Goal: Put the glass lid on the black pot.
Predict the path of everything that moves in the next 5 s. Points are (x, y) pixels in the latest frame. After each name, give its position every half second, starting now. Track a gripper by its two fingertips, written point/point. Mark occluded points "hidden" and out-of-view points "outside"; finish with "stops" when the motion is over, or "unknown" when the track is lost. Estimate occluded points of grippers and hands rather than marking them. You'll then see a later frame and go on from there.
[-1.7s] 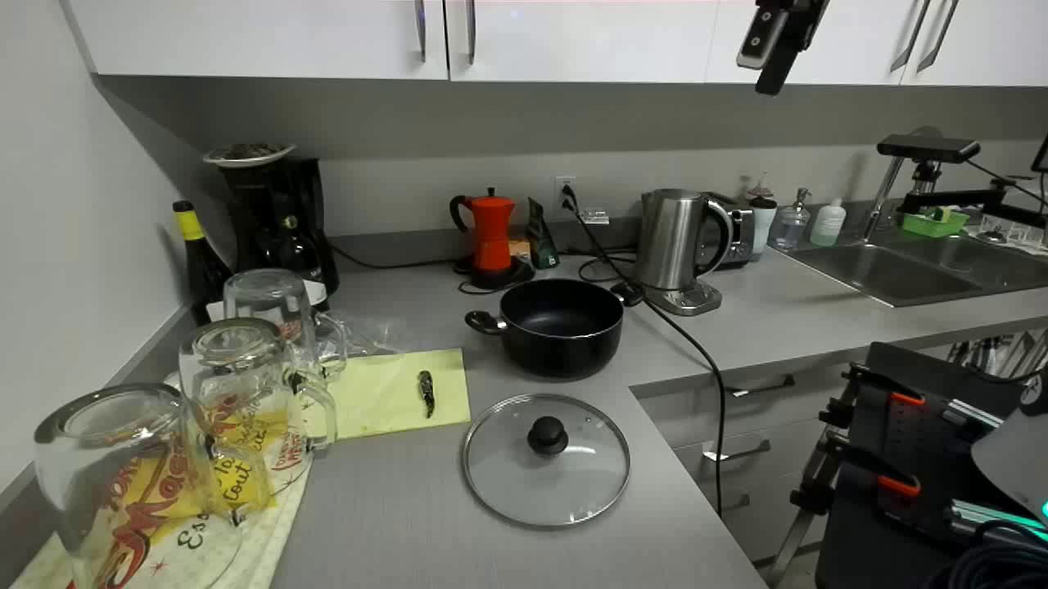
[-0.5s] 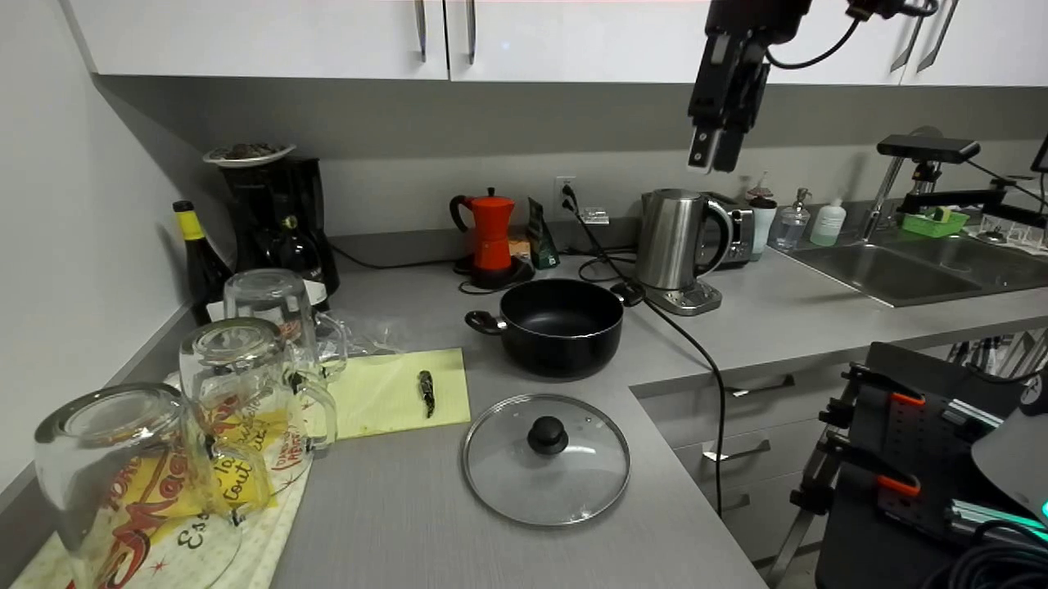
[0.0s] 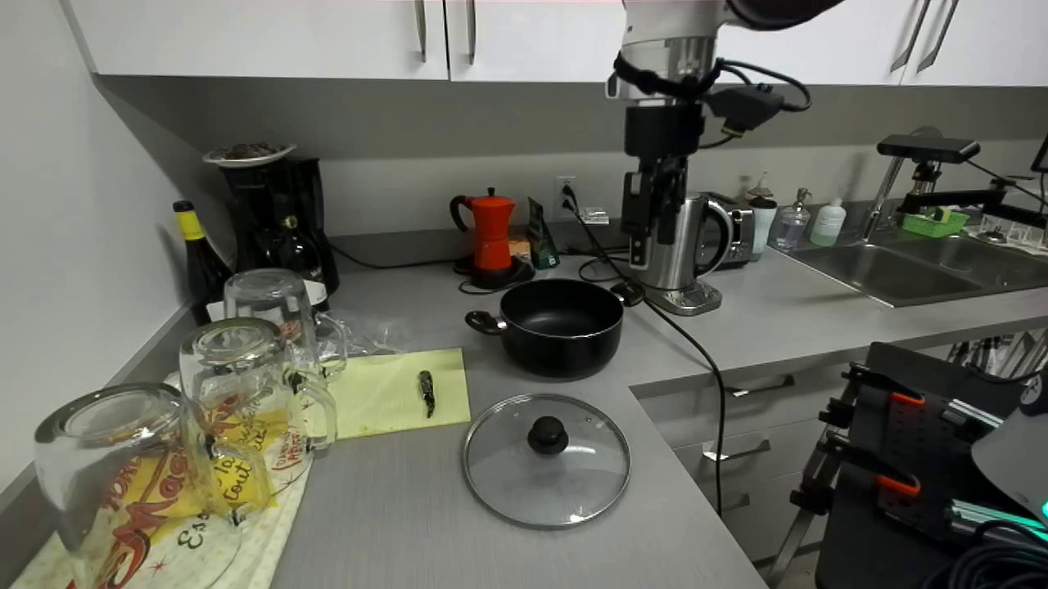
gripper: (663, 243)/(639, 266) (631, 299)/(613, 333) (605, 347)/(592, 388) (583, 372)/(572, 413) (578, 386)/(572, 426) (577, 399)/(582, 439) (556, 400)/(568, 438) (552, 398)/(567, 435) (555, 408)/(573, 445) (550, 419)/(569, 456) (546, 426)/(557, 448)

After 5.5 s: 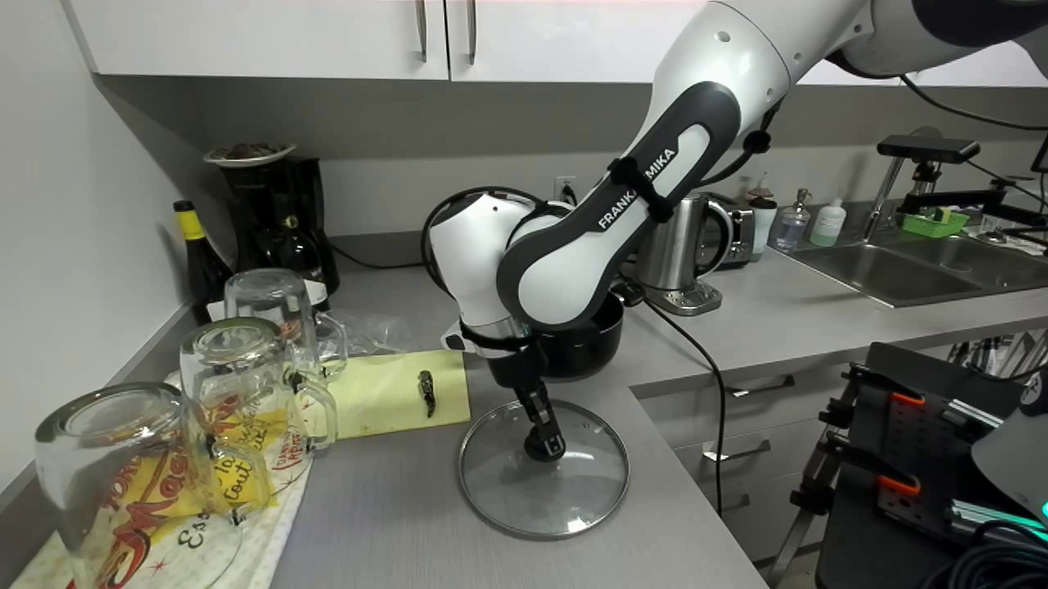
glass lid with black knob: (544, 468) (536, 462) (527, 418) (524, 353) (535, 301) (555, 274) (569, 264) (568, 274) (566, 283) (564, 291) (563, 294)
gripper: (545, 427)/(555, 447) (539, 426)/(551, 448) (532, 384)/(540, 408) (532, 317)/(531, 338) (546, 271)/(538, 287) (568, 245)/(556, 256) (589, 239)/(574, 246) (592, 249)/(577, 255) (584, 264)/(568, 270) (575, 272)/(560, 279) (571, 275)/(556, 282)

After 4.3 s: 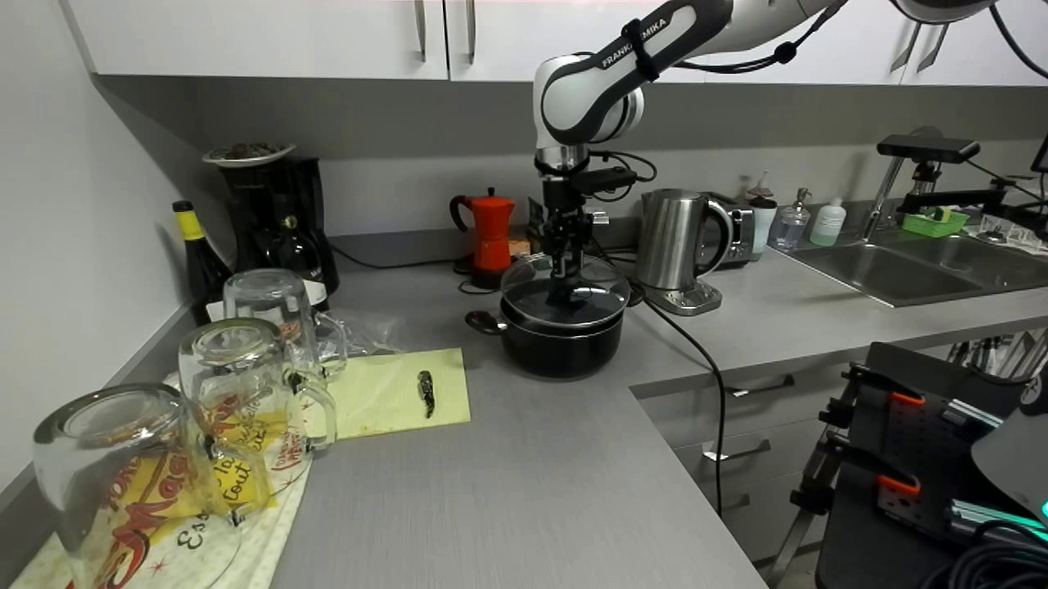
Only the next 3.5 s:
glass lid with black knob: (565, 290) (563, 293) (561, 297) (560, 300) (560, 302) (562, 307) stops
gripper: (577, 270)/(562, 276) (572, 275)/(557, 281) (570, 277)/(555, 283) (570, 279)/(554, 286) (572, 282)/(556, 289) (575, 288)/(559, 294) stops

